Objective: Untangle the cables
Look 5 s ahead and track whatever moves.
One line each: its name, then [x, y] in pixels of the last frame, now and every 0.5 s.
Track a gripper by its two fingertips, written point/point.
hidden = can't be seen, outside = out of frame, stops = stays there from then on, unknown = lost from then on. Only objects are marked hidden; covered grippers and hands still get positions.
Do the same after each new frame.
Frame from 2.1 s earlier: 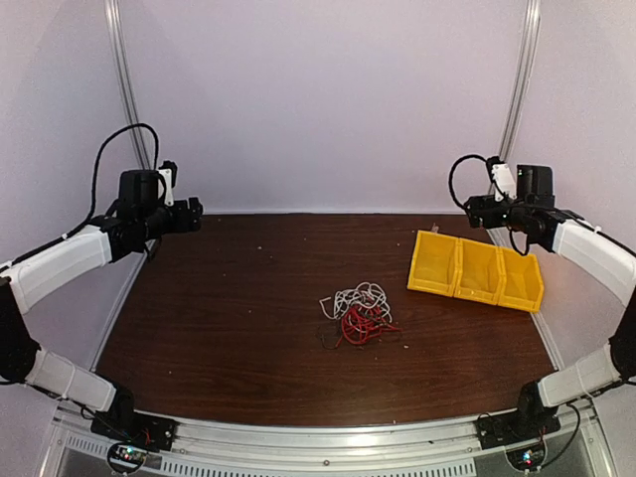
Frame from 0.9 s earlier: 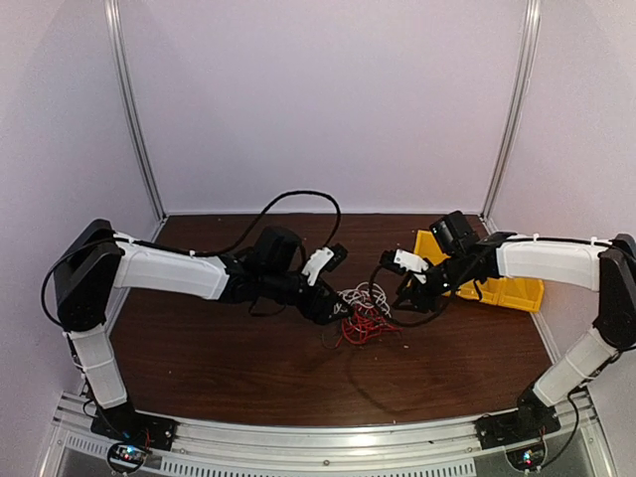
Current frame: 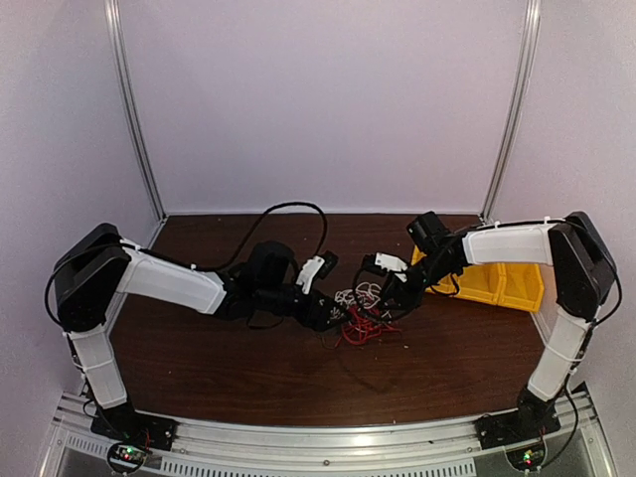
white cable: [366, 297] [365, 293] [363, 286] [359, 270] [358, 242] [384, 181] [385, 170] [356, 195] [351, 192] [357, 178] [384, 144]
white cable: [349, 302] [349, 301] [349, 299] [348, 299] [348, 294] [346, 288] [336, 289] [323, 283] [324, 283] hidden hidden
white cable: [374, 308] [373, 307] [373, 305] [374, 306] [374, 305] [373, 294] [367, 299] [364, 303] [364, 303] [365, 303] [360, 308]
red cable: [364, 325] [362, 325] [359, 324] [358, 324] [357, 324] [354, 328] [351, 331] [350, 330] [350, 330] [350, 330] [343, 337]
thin black cable: [348, 329] [347, 329] [345, 329] [344, 330] [343, 330] [339, 334] [337, 337] [338, 337] [338, 337] [338, 337] [332, 343]
robot's left gripper: [334, 306]/[351, 318] [330, 303]/[347, 313] [336, 285]/[353, 297] [357, 277]/[370, 284] [359, 280]/[362, 281] [355, 290]/[360, 291] [338, 303]/[339, 303] [279, 284]/[294, 291] [331, 270]/[349, 282] [371, 266]/[380, 271] [374, 284]/[376, 285]
robot's right gripper: [379, 308]/[381, 297] [377, 294]/[377, 294] [361, 266]/[361, 266] [356, 247]/[356, 247] [359, 214]/[359, 214] [404, 95]/[404, 95] [413, 96]/[413, 96] [360, 146]/[360, 146] [363, 135]/[363, 135] [366, 129]/[366, 129] [422, 61]/[422, 61]

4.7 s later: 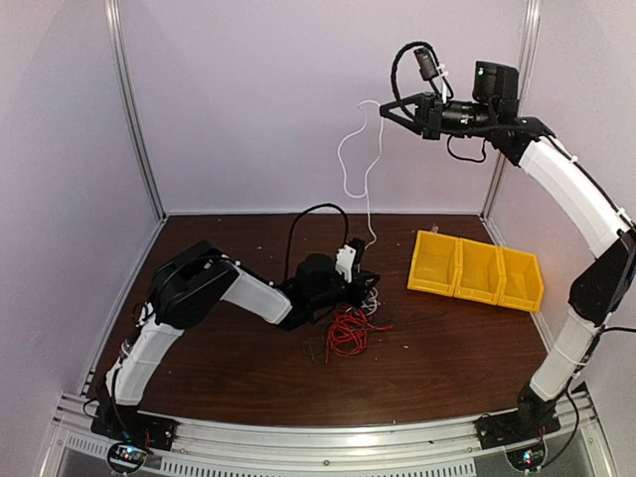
white cable: [363, 167] [403, 123] [426, 155] [437, 193] [444, 191] [447, 165] [444, 172] [442, 208] [439, 229] [433, 250] [430, 264]
white cable: hidden [336, 296] [328, 288] [323, 283] stops
white cable: [366, 303] [354, 312] [332, 315] [321, 315] stops
red cable: [350, 331] [337, 343] [325, 347] stops
thin black cable: [338, 337] [327, 349] [319, 354] stops
robot's left gripper: [376, 277]/[379, 279] [359, 296]/[361, 297] [314, 299]/[322, 302] [306, 275]/[320, 282] [295, 274]/[310, 280] [292, 276]/[308, 283] stops
robot's right gripper: [383, 110]/[383, 110] [446, 42]/[446, 42] [442, 124]/[442, 124] [451, 162]/[451, 162] [465, 145]/[465, 145] [472, 122]/[472, 122] [470, 125]/[470, 125] [464, 160]/[464, 160] [459, 188]/[459, 188] [449, 218]/[449, 218] [436, 245]/[436, 245]

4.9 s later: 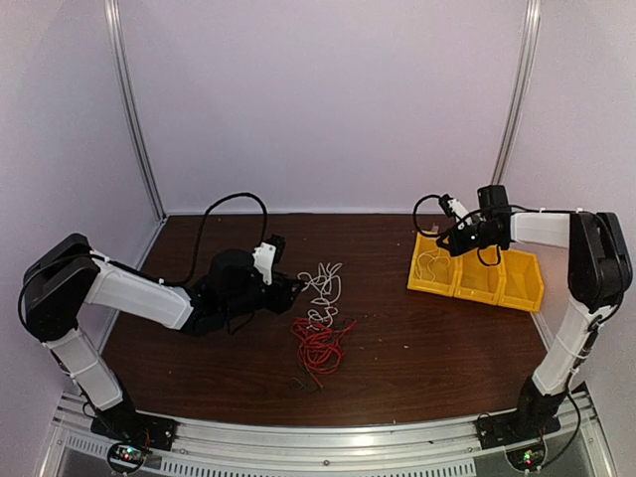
white cable: [323, 283] [323, 283] [323, 283] [323, 283] [323, 283] [323, 283] [323, 283] [323, 283] [321, 282] [316, 271] [315, 253]
robot's left gripper: [287, 277]/[303, 283] [287, 278]/[303, 284] [285, 263]/[304, 268] [284, 267]/[305, 272] [279, 291]/[296, 294] [284, 296]/[299, 298] [285, 289]/[301, 291] [283, 287]/[298, 288] [280, 293]/[296, 295] [283, 292]/[299, 295] [289, 263]/[305, 270]
robot's right gripper: [437, 243]/[437, 243] [434, 258]/[434, 258] [438, 259]/[450, 254] [439, 227]/[454, 221] [356, 244]/[362, 236] [340, 255]/[347, 249] [344, 264]/[346, 255] [344, 271]/[345, 262] [338, 270]/[338, 268] [338, 249]/[338, 249] [334, 232]/[334, 232]

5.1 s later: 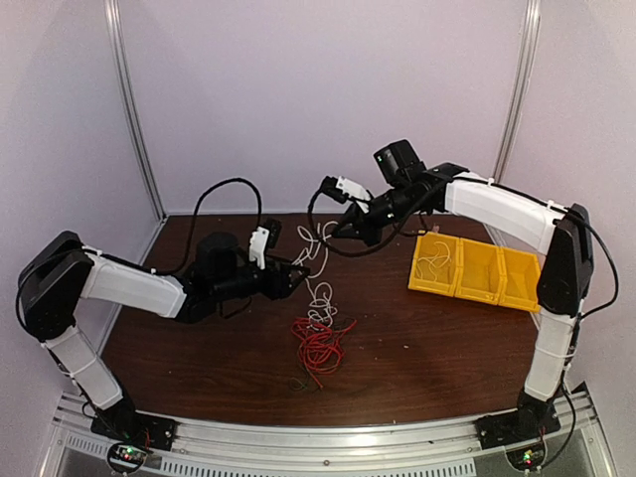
white cable: [316, 257] [322, 218] [373, 160] [404, 175] [435, 192] [435, 204] [442, 201] [437, 226] [434, 243] [426, 253] [422, 253]
robot's left gripper: [295, 264]/[310, 272] [322, 271]/[335, 277] [331, 289]/[331, 289] [326, 290]/[334, 293] [325, 283]/[334, 287] [324, 283]/[333, 287] [324, 285]/[332, 289] stops
robot's right gripper: [334, 235]/[334, 235] [339, 182]/[339, 182] [409, 102]/[409, 102] [460, 127]/[460, 127] [465, 149]/[465, 149] [465, 157]/[465, 157] [474, 158]/[474, 158] [469, 192]/[469, 192] [457, 228]/[457, 228] [443, 257]/[443, 257] [436, 258]/[436, 258]

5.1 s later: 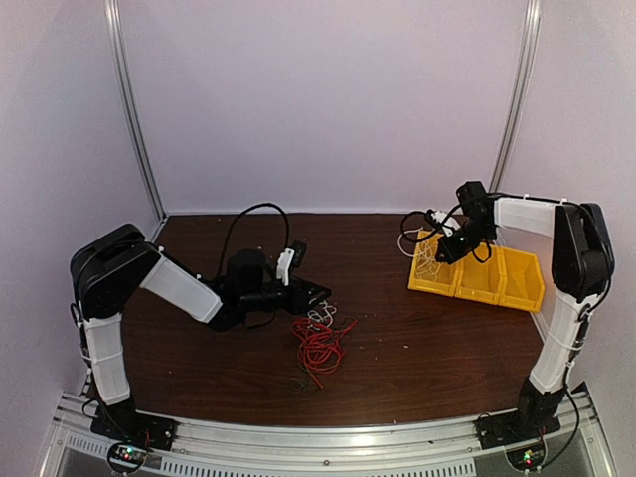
white cable: [421, 252] [430, 260] [432, 269] [430, 276] [412, 284] stops
robot's left gripper: [322, 290]/[330, 293] [322, 290]/[330, 293] [319, 290]/[328, 294] [298, 308]/[309, 313] [269, 320]/[280, 324] [271, 323]/[284, 327] [273, 319]/[286, 323] [275, 319]/[287, 323] [281, 315]/[293, 319] stops
robot's right gripper: [437, 260]/[438, 259] [445, 247]/[454, 242] [431, 254]/[439, 250] [379, 274]/[385, 265] [335, 283]/[339, 275] [381, 295]/[387, 284] [386, 301]/[392, 292] [392, 294]/[392, 294] [412, 246]/[417, 241] [392, 298]/[396, 287] [396, 316]/[397, 303]

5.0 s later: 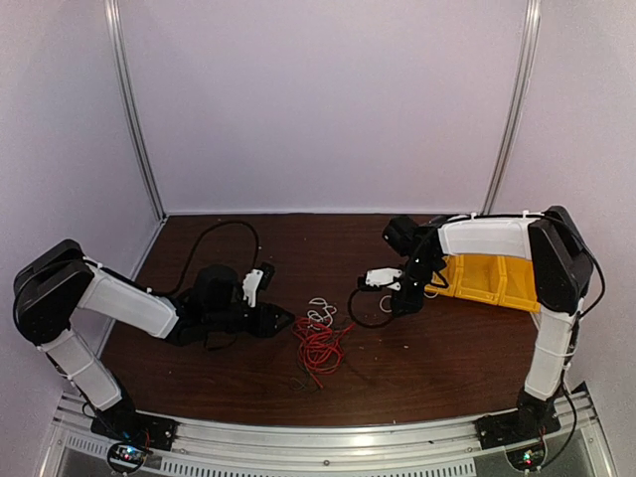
white cable: [412, 284] [413, 283] [423, 273] [436, 267] stops
robot's left gripper: [282, 314]/[294, 318] [282, 313]/[294, 317] [282, 315]/[294, 319] [282, 316]/[294, 321] [283, 316]/[295, 320] [286, 310]/[298, 314] [284, 308]/[296, 313] [266, 313]/[282, 316] [257, 312]/[275, 314] [258, 294]/[276, 296] [256, 289]/[274, 291]
robot's right gripper: [396, 316]/[397, 303] [393, 309]/[393, 304] [407, 253]/[407, 253] [432, 243]/[432, 243] [430, 261]/[432, 258] [417, 235]/[424, 227] [352, 275]/[356, 269] [319, 295]/[321, 287] [317, 305]/[319, 296] [317, 304]/[320, 297] [320, 300]/[320, 299]

